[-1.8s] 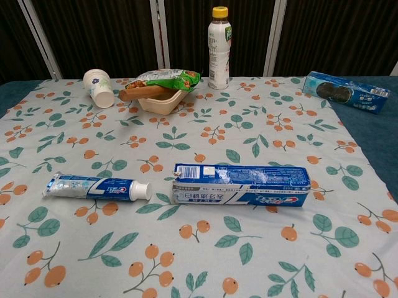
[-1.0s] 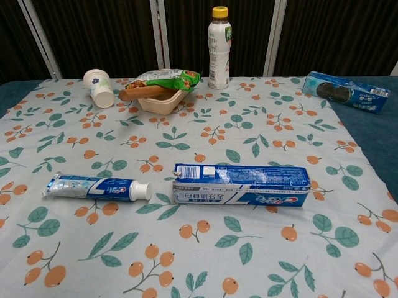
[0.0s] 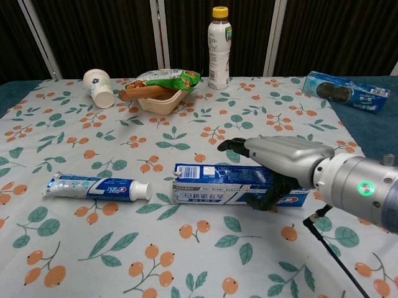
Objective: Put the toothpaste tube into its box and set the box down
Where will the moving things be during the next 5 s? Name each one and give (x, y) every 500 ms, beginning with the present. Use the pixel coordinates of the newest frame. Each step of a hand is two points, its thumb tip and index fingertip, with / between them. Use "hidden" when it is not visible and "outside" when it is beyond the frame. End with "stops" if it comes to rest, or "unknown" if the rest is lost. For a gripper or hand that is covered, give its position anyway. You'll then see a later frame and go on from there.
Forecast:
blue and white toothpaste box: (241, 185) (242, 190) (246, 180) (309, 143) (337, 132) (343, 125) (343, 122) (340, 119) (323, 119) (318, 121) (322, 118)
toothpaste tube with white cap: (98, 188) (98, 188) (98, 188) (98, 188) (98, 188) (98, 188) (96, 181) (97, 155) (133, 72) (173, 54) (197, 62)
left robot hand: outside outside outside outside (24, 174)/(49, 131) (66, 192)/(88, 156) (73, 187)/(85, 162) (81, 162)/(83, 146) (113, 79)/(114, 59) (152, 58)/(154, 38) (176, 66)/(180, 46)
right robot hand: (245, 198)/(218, 148) (243, 202)/(228, 169) (243, 190)/(231, 156) (303, 155)/(292, 113) (340, 145)/(328, 102) (344, 138)/(335, 94) (344, 135)/(336, 92) (342, 132)/(334, 89) (324, 132)/(316, 88) (319, 131)/(311, 88) (324, 127)/(317, 85)

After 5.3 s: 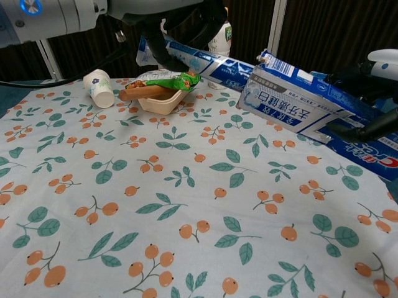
blue and white toothpaste box: (324, 115) (329, 104) (349, 66) (369, 38) (382, 32) hidden hidden hidden hidden (356, 142) (308, 187)
toothpaste tube with white cap: (207, 65) (253, 48) (280, 35) hidden hidden hidden hidden hidden hidden hidden hidden
left robot hand: (188, 69)/(192, 49) (240, 52)/(249, 31) (264, 40)/(284, 15) outside outside outside outside outside outside outside outside
right robot hand: (327, 125)/(322, 83) (331, 115)/(333, 70) (352, 75)/(364, 31) (373, 50)/(390, 10) (383, 39)/(396, 4) outside outside outside outside (354, 147)/(355, 107) (306, 193)/(293, 154)

